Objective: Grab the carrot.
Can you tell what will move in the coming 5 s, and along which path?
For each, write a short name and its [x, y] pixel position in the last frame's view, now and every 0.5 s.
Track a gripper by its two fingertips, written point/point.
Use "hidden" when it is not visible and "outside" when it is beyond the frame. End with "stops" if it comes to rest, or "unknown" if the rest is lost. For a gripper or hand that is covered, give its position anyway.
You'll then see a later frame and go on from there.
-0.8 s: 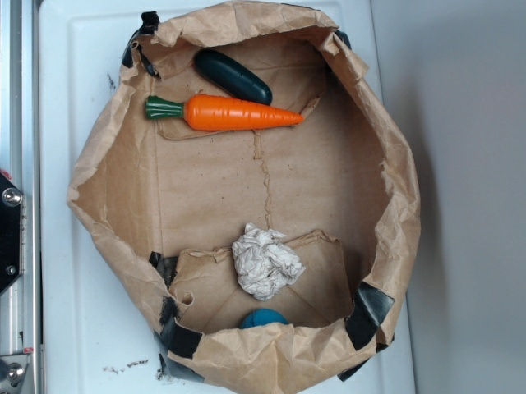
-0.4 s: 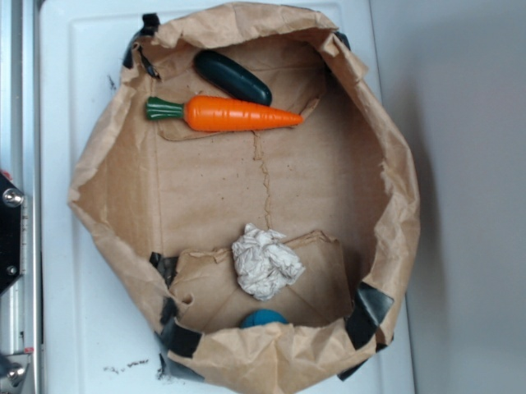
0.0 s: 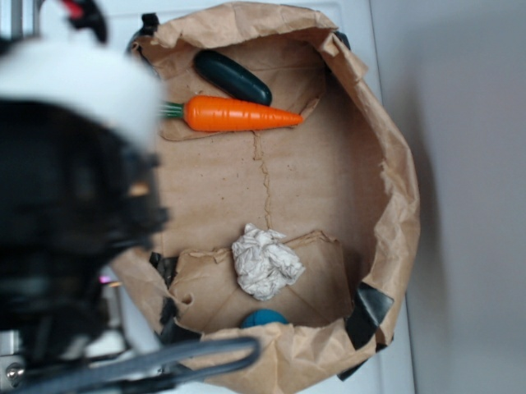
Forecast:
orange toy carrot: [224, 113] [224, 113] [224, 113] [224, 113] [224, 113] [223, 112] [222, 107] [221, 103] [220, 98] [241, 125] [252, 130]
dark green toy cucumber: [233, 77] hidden hidden hidden hidden hidden hidden hidden [238, 63] [240, 62] [243, 64]
black robot gripper: [86, 267]/[86, 201] [130, 235]/[133, 169] [174, 203]/[179, 137] [217, 171]/[226, 105] [228, 151]/[235, 91] [230, 137]/[234, 83] [226, 130]/[229, 82] [222, 124]/[223, 80] [219, 117]/[218, 79] [241, 144]/[225, 116] [252, 149]/[232, 124]

